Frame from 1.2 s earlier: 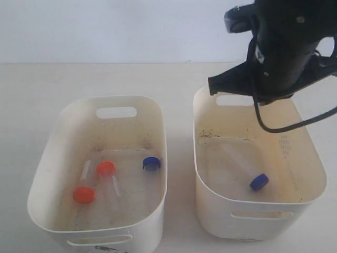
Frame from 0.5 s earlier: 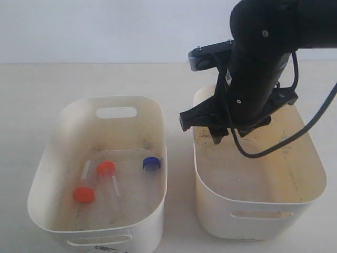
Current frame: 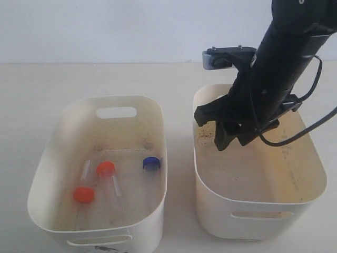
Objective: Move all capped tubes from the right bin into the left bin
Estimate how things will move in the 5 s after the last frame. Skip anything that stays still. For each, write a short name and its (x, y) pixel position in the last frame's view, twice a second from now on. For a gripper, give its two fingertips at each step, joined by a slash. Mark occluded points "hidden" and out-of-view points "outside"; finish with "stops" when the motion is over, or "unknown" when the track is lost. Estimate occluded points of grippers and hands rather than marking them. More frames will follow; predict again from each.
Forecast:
clear tube with blue cap: hidden hidden hidden hidden hidden hidden hidden (227, 187) (231, 176) (237, 108) (176, 91)
robot's right gripper: (217, 145)/(240, 140) (205, 165)/(226, 159) (202, 171)/(224, 165) (219, 178)/(234, 177) (210, 177)/(225, 178) (199, 173)/(234, 173) (200, 185)/(238, 185) (212, 187)/(228, 188) (214, 180)/(230, 180) (232, 103)/(251, 104) (145, 64)/(167, 71)

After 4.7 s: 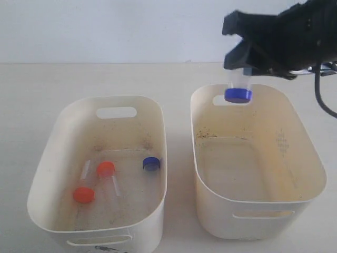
clear tube with blue cap: (240, 74) (134, 103) (131, 150) (133, 161) (134, 172) stops
robot's right gripper: (221, 56)/(240, 64) (114, 89)/(137, 94) (95, 105)/(144, 112) (111, 104)/(115, 105) (113, 106)/(117, 106) (241, 107)/(244, 108) outside outside outside stops

